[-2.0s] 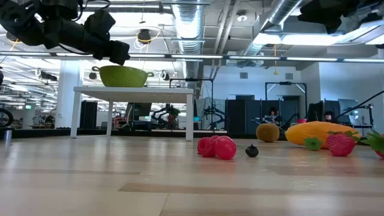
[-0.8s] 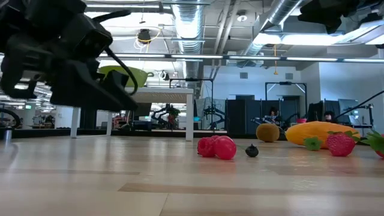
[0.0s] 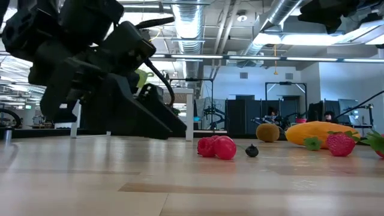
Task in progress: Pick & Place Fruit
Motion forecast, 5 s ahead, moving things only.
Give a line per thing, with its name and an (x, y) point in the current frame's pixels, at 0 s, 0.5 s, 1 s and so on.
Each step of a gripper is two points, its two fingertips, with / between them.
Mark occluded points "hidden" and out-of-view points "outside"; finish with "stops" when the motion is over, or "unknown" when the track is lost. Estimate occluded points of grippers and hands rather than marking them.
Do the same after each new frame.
glossy red cherry: (226, 149) (226, 149) (226, 149) (227, 149) (228, 149) (230, 149) (234, 149) (238, 150) (238, 150) (235, 149) (234, 149)
robot's left gripper: (185, 130)/(170, 135) (207, 144)/(201, 155) (209, 145)/(208, 152) (210, 146)/(207, 151) (209, 147)/(208, 150) (209, 147)/(208, 150) (209, 146)/(206, 151) (223, 155)/(223, 162) (221, 156)/(220, 160) (221, 157)/(220, 160) (220, 57)/(221, 57)

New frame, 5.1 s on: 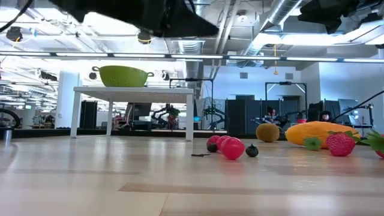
robot's left gripper: (215, 33)/(217, 32) (175, 21)/(178, 22) (150, 54)/(153, 55) (137, 60)/(140, 62) (134, 59)/(141, 64) (157, 51)/(163, 52) (171, 85)/(166, 85) (177, 145)/(168, 152) (195, 148)/(189, 154) (201, 149)/(197, 152) (205, 162)/(204, 165)

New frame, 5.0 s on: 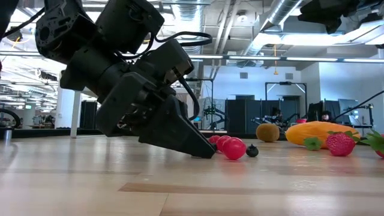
robot's left gripper: (205, 162)/(204, 165) (204, 157)/(204, 157) (210, 95)/(210, 95) (177, 59)/(177, 59) (146, 49)/(146, 49) (129, 65)/(130, 65) (135, 63)/(140, 63) (161, 66)/(159, 62) (190, 94)/(185, 94) (200, 132)/(196, 135) (210, 145)/(207, 150)

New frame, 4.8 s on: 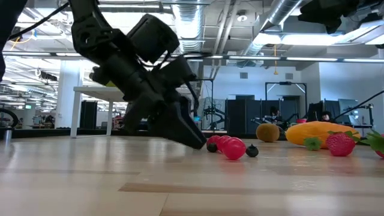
robot's left gripper: (205, 142)/(201, 146) (212, 144)/(209, 150) (214, 145)/(209, 150) (219, 138)/(213, 142) (222, 149)/(218, 153) (223, 152)/(219, 156) (222, 154)/(220, 156) (227, 100)/(226, 100) (178, 55)/(181, 54) (142, 50)/(146, 51) (137, 51)/(142, 53)

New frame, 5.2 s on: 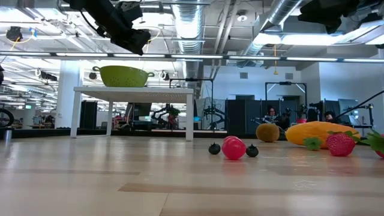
round red fruit: (232, 145) (232, 145) (232, 145) (232, 145) (232, 145) (232, 145) (232, 145) (232, 145) (234, 145) (238, 145) (239, 145)
robot's left gripper: (136, 52)/(140, 54) (135, 51)/(142, 55) (161, 42)/(164, 39) (181, 44)/(179, 38) (197, 95)/(193, 94) (199, 113)/(195, 116) (208, 147)/(203, 155) (216, 146)/(211, 152) (220, 155)/(218, 160) (221, 163)/(220, 167) (221, 162)/(221, 164)

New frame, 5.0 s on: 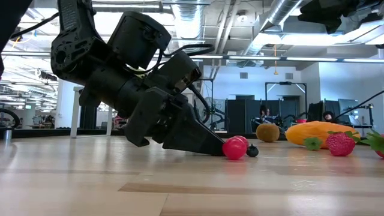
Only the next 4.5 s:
round red fruit: (239, 145) (230, 145) (234, 145) stops
robot's left gripper: (221, 162)/(221, 164) (214, 112)/(215, 113) (166, 45)/(167, 45) (129, 56)/(131, 57) (129, 61)/(133, 62) (133, 59)/(139, 60) (161, 31)/(164, 23) (173, 80)/(165, 79) (188, 118)/(175, 119) (214, 150)/(205, 159)

